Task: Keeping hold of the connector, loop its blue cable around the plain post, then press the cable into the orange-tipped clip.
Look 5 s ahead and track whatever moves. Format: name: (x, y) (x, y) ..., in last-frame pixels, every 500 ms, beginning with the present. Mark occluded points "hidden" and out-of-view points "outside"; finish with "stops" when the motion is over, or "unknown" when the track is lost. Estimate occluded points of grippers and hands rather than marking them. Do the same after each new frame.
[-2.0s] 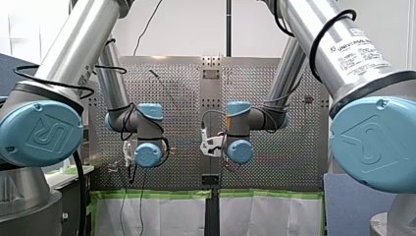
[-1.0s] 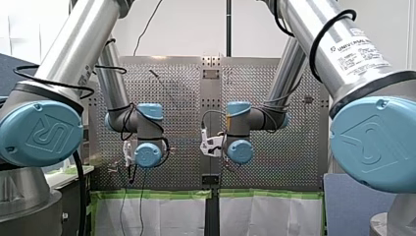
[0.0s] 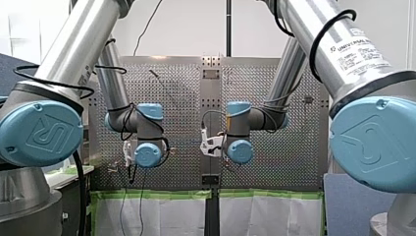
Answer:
robot's right gripper: (223, 139) (223, 139) (223, 139) (223, 139) (223, 139) (223, 139) (223, 139) (223, 139) (223, 139) (227, 146) (229, 155)

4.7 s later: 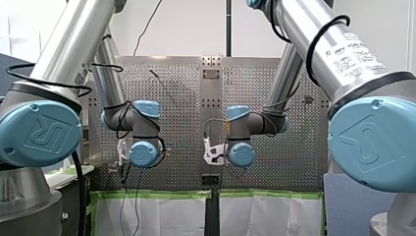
blue cable with connector: (144, 167) (143, 163) (142, 158) (141, 149) (140, 140) (138, 134) (137, 128) (132, 125) (126, 126) (112, 112) (119, 118)
robot's left gripper: (159, 145) (159, 143) (155, 128) (154, 102) (153, 77) (146, 51) (147, 50) (142, 46) (134, 54) (130, 65) (133, 73)
robot's right gripper: (228, 150) (229, 155) (224, 132) (222, 102) (223, 80) (216, 79) (212, 64) (207, 67) (202, 72) stops

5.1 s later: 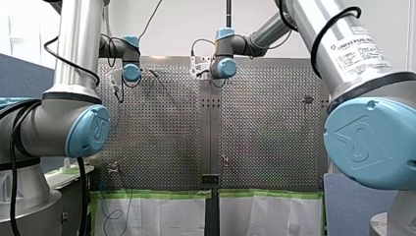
blue cable with connector: (120, 119) (126, 124) (131, 128) (136, 132) (140, 136) (144, 136) (148, 136) (152, 136) (156, 136) stops
robot's left gripper: (133, 73) (139, 84) (141, 86) (141, 87) (142, 94) stops
robot's right gripper: (204, 73) (204, 85) (203, 95) (204, 119) (206, 140) (210, 162) (219, 183) (232, 203) (241, 206) (245, 212) (247, 201)

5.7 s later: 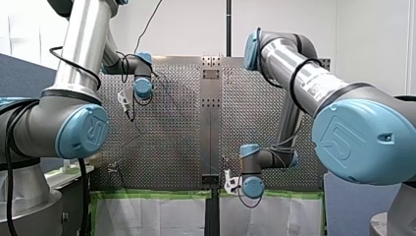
robot's left gripper: (145, 95) (145, 95) (145, 95) (145, 95) (145, 95) (143, 98) (140, 103) (135, 103) (133, 101) (138, 101) (140, 98)
robot's right gripper: (249, 181) (251, 171) (252, 159) (255, 168) (253, 166) (253, 175) stops

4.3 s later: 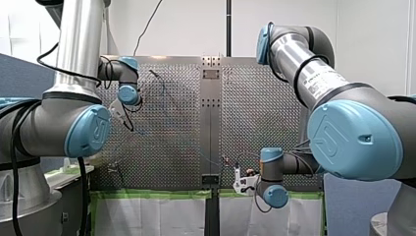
robot's left gripper: (136, 100) (137, 98) (144, 98) (142, 96) (142, 91) (138, 66) (146, 51) (155, 52) (147, 58) (143, 70) (142, 72)

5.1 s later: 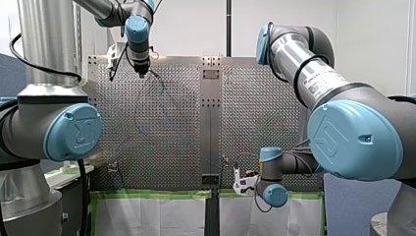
robot's left gripper: (142, 72) (150, 69) (166, 74) (183, 70) (182, 83) (173, 83) (171, 90) (169, 92) (165, 99) (165, 115) (168, 123)

